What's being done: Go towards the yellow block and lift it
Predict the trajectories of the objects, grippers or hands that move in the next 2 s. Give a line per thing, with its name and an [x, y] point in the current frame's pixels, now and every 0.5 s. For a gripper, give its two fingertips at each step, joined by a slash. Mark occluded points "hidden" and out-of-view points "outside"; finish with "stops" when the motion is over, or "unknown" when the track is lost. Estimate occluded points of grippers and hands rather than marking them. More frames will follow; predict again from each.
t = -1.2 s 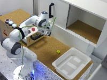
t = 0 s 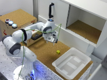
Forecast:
gripper: [54, 42]/[48, 41] [57, 47]/[51, 45] [60, 50]/[54, 48] [61, 51]/[55, 49] [61, 52]/[56, 50]

